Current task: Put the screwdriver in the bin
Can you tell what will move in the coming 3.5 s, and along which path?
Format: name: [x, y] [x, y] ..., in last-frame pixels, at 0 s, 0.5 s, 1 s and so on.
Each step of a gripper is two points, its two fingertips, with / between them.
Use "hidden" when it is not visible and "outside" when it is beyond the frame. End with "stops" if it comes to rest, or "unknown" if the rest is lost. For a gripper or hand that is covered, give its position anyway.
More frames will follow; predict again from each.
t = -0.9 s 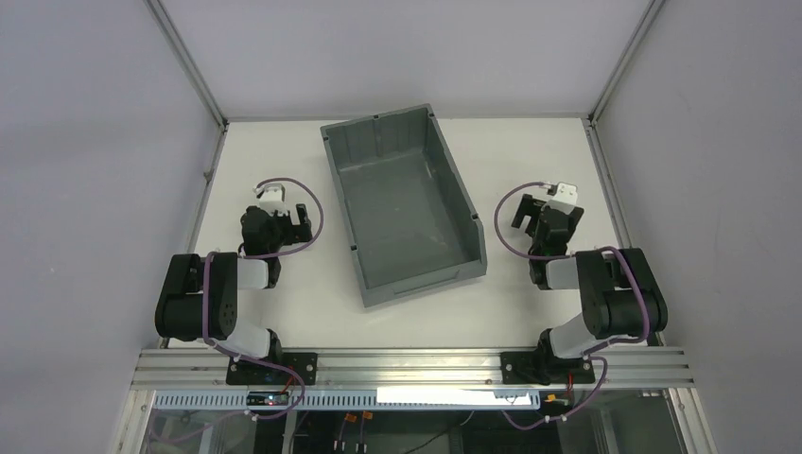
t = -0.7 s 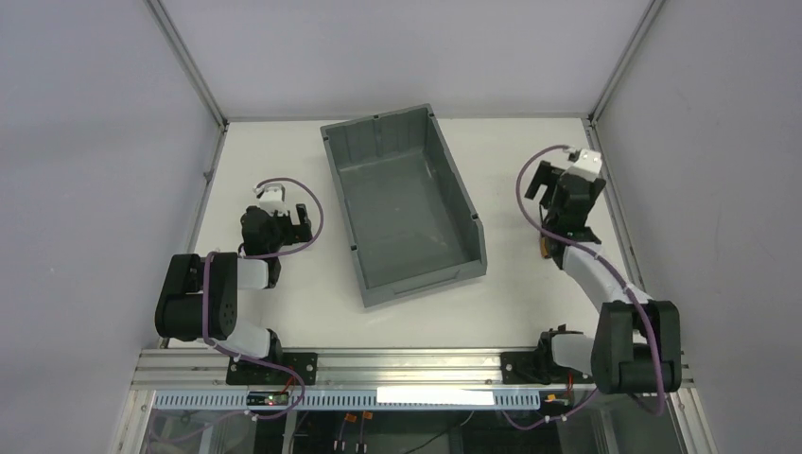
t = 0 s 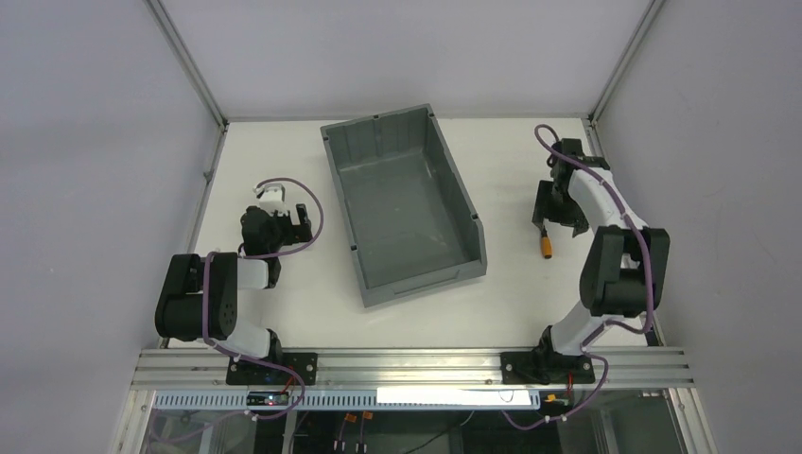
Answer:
orange-handled screwdriver: [544, 236] [545, 235] [546, 203] hidden [399, 193] [397, 212] stops
right gripper: [536, 225]/[575, 236] [539, 247]/[553, 247] [543, 215]/[554, 215] [445, 174]/[455, 176] [397, 206]/[408, 204] [395, 221]/[407, 220] [400, 196]/[418, 194] [451, 168]/[472, 171]

